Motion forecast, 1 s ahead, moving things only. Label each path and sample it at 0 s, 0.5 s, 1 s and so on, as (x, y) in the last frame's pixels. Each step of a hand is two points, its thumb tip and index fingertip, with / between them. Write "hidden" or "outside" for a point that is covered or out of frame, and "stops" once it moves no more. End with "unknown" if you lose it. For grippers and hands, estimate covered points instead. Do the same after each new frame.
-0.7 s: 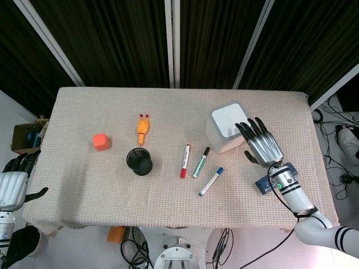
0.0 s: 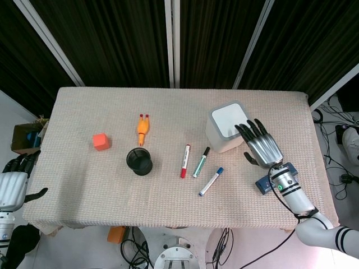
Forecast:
right robot hand: (245, 153)/(236, 126) (242, 156)/(237, 128) (247, 155)/(244, 125)

